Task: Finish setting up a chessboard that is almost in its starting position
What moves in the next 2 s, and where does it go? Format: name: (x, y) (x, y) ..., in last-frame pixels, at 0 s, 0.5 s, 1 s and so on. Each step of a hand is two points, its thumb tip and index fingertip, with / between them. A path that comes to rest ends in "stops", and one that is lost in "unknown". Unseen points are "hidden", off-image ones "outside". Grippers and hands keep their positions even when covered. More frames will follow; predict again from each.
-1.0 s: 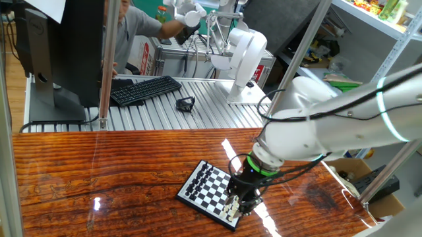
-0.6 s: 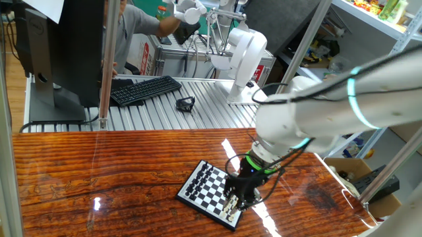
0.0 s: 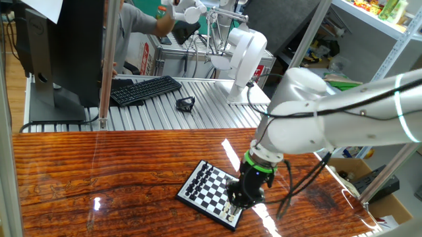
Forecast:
human hand on the left: (116, 64)/(117, 73) (116, 64)/(117, 73) (116, 65)/(117, 73) (125, 66)/(128, 71) (143, 68)/(151, 67)

